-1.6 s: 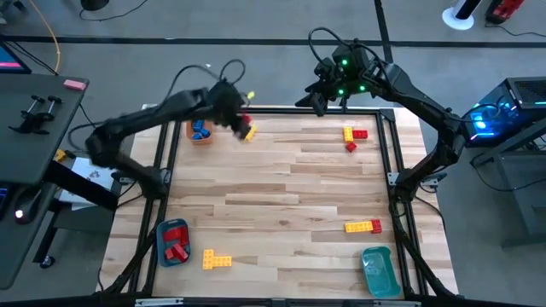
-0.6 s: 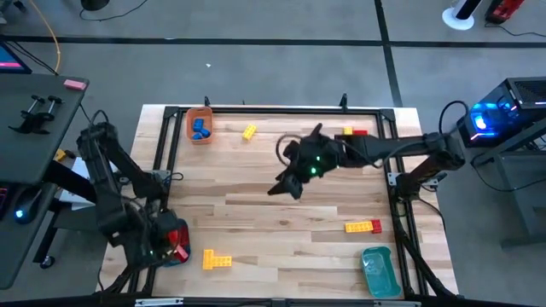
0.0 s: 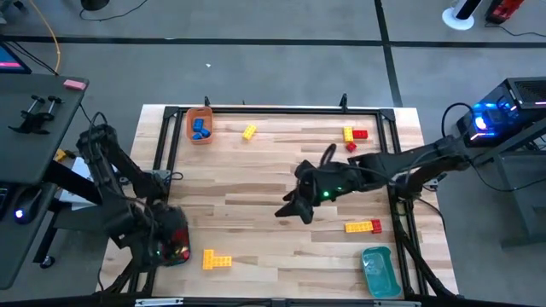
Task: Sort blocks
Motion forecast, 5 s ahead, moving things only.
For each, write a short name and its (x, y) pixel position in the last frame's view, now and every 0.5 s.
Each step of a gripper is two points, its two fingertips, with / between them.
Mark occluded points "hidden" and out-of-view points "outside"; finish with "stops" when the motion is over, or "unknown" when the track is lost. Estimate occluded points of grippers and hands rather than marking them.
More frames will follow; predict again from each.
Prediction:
red toy brick: (177, 236) (174, 240) (170, 243) stops
long red toy brick: (360, 134) (360, 134) (360, 134) (360, 134) (360, 134) (360, 134) (360, 134) (360, 136) (358, 145) (356, 147) (354, 150)
robot's left gripper: (182, 227)/(187, 242) (247, 223)/(248, 231) (258, 200)/(255, 206) (264, 158)/(267, 166) (255, 105)/(262, 111) (249, 96)/(257, 103) stops
robot's right gripper: (280, 208)/(283, 201) (307, 226)/(315, 220) (303, 173)/(312, 168) (342, 126)/(351, 123) (356, 126)/(364, 124) (363, 125)/(364, 124) (367, 131)/(367, 131) (364, 135)/(364, 135) (367, 147)/(367, 147) (362, 144)/(362, 144) (362, 142)/(362, 142)

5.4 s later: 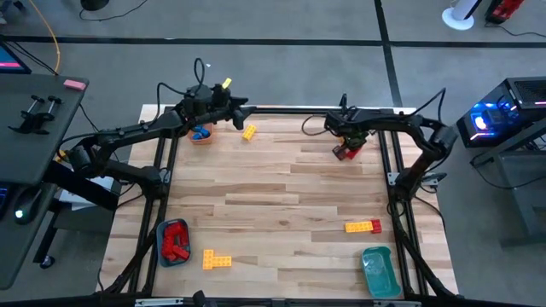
long red toy brick: (352, 152) (334, 169) (320, 182) (320, 182) (320, 182) (320, 182) (320, 183) (326, 184) (327, 174) (308, 197) (292, 217)
robot's left gripper: (248, 100)/(256, 108) (248, 101)/(256, 108) (248, 101)/(256, 108) (249, 102)/(256, 109) (251, 107)/(257, 116) (256, 118)/(261, 126) (263, 135)/(266, 144) (278, 147)/(281, 155) (287, 186)/(289, 194) (277, 185)/(275, 204) (288, 199)/(282, 217)
robot's right gripper: (355, 148)/(355, 148) (337, 168)/(337, 168) (313, 173)/(313, 173) (316, 177)/(317, 177) (317, 178)/(329, 177) (317, 181)/(328, 182) (318, 187)/(329, 186) (331, 184)/(332, 184) (334, 175)/(334, 175) (303, 191)/(303, 191) (289, 218)/(289, 218)

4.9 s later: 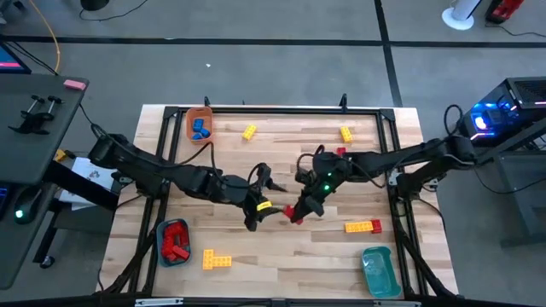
long red toy brick: (293, 215) (289, 224) (286, 228) (286, 229) (287, 228) (286, 229) (286, 228) (279, 214) hidden hidden hidden
robot's left gripper: (287, 192)/(283, 210) (286, 208)/(279, 225) (279, 203)/(274, 220) (275, 204)/(272, 222) (293, 225)/(288, 240) (293, 221)/(291, 236) (288, 219)/(286, 234) (281, 222)/(281, 227) (237, 199)/(238, 205) (183, 240)/(187, 244) (167, 245)/(177, 249)
robot's right gripper: (291, 215)/(291, 215) (286, 220)/(286, 220) (285, 217)/(285, 217) (290, 215)/(290, 215) (309, 194)/(309, 194) (311, 190)/(311, 190) (312, 190)/(312, 190) (312, 190)/(312, 190) (310, 182)/(310, 182) stops

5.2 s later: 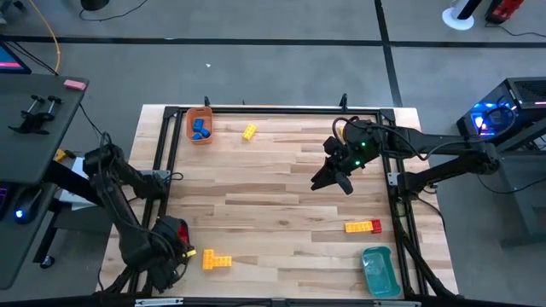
small red toy brick: (376, 226) (376, 226) (376, 226) (379, 224) hidden hidden (316, 199) (315, 199) hidden (276, 222) (275, 222)
long yellow toy brick: (363, 226) (363, 226) (363, 226) (371, 232) (375, 237) stops
robot's left gripper: (164, 239)/(176, 244) (217, 170)/(225, 176) (279, 185)/(279, 185) (273, 184)/(273, 184) (272, 184)/(272, 184) (269, 190)/(269, 190) (263, 189)/(263, 189) (263, 189)/(263, 189) (264, 188)/(264, 188) (273, 209)/(273, 209) (276, 219)/(276, 219)
robot's right gripper: (312, 182)/(312, 182) (343, 219)/(343, 219) (380, 224)/(380, 224) (381, 220)/(381, 220) (360, 207)/(360, 207) (312, 197)/(312, 197) (327, 179)/(327, 179) (326, 188)/(326, 188) (313, 197)/(313, 197) (301, 204)/(301, 204) (323, 190)/(323, 190)

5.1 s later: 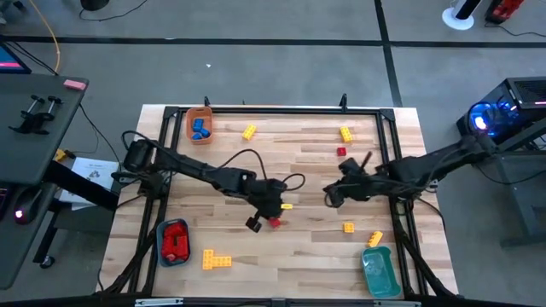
small red toy brick: (275, 222) (274, 222) hidden (264, 210) (224, 197) (177, 235) (170, 252) stops
robot's left gripper: (280, 216)/(279, 218) (276, 213)/(268, 223) (278, 216)/(268, 226) (266, 203)/(265, 208) (221, 199)/(223, 204) (176, 234)/(179, 238) (157, 238)/(162, 246) (190, 225)/(196, 234) (226, 232)/(223, 246) (228, 253)/(226, 265) (224, 256)/(222, 269)
robot's right gripper: (327, 188)/(327, 188) (328, 188)/(328, 188) (326, 191)/(326, 191) (326, 190)/(326, 190) (326, 187)/(326, 187) (325, 181)/(325, 181) (324, 181)/(324, 181) (320, 186)/(320, 186) stops

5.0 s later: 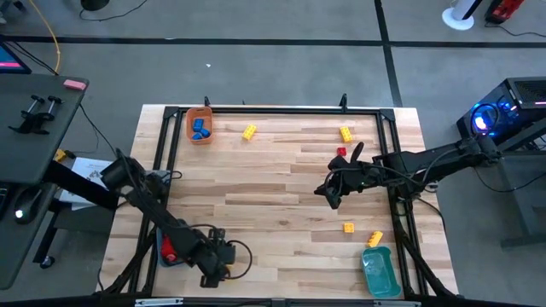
long yellow toy brick: (224, 263) hidden (253, 194) (270, 188) (275, 188) (282, 188) (298, 188) (327, 212) (366, 252) (381, 266) (380, 264)
robot's left gripper: (224, 256)/(222, 269) (225, 253)/(224, 259) (250, 191)/(250, 196) (266, 183)/(266, 188) (274, 181)/(274, 187) (277, 179)/(277, 185) (259, 173)/(259, 188) (251, 176)/(255, 188) (253, 178)/(257, 189) stops
robot's right gripper: (317, 190)/(317, 190) (316, 192)/(316, 192) (291, 182)/(291, 182) (270, 183)/(275, 181) (272, 185)/(278, 182) (275, 181)/(276, 181) (287, 180)/(287, 180) (352, 230)/(352, 230) (383, 265)/(383, 265) (383, 268)/(385, 266) (373, 259)/(380, 256)

